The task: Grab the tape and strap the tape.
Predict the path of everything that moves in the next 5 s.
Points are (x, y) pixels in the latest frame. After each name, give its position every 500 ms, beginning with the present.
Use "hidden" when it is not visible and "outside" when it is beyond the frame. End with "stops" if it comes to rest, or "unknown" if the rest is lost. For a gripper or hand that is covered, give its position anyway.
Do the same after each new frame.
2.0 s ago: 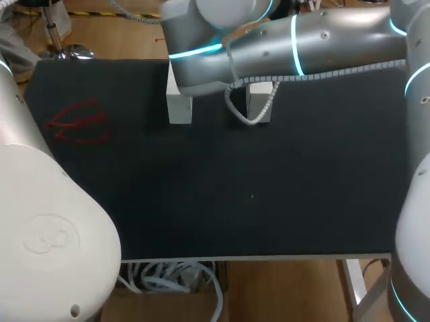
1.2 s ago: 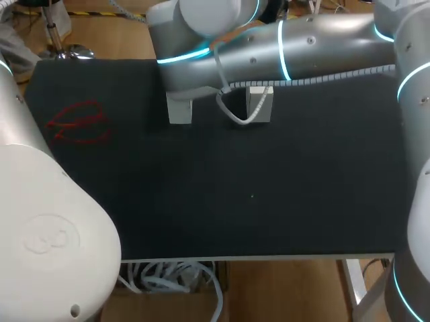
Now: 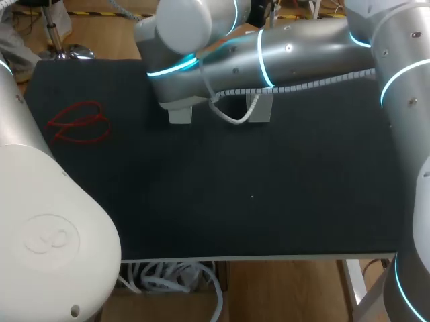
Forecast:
thin red strap: (295, 3) (294, 7) (292, 11) (291, 12) stops

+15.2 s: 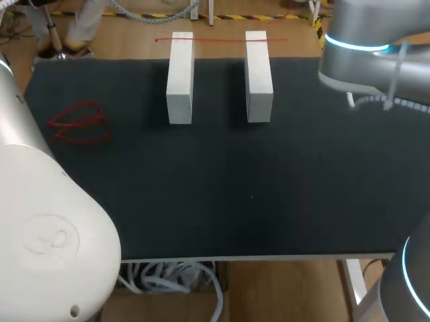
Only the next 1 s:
thin red strap: (288, 9) (258, 18) (234, 24)
robot's left gripper: outside outside (176, 11)

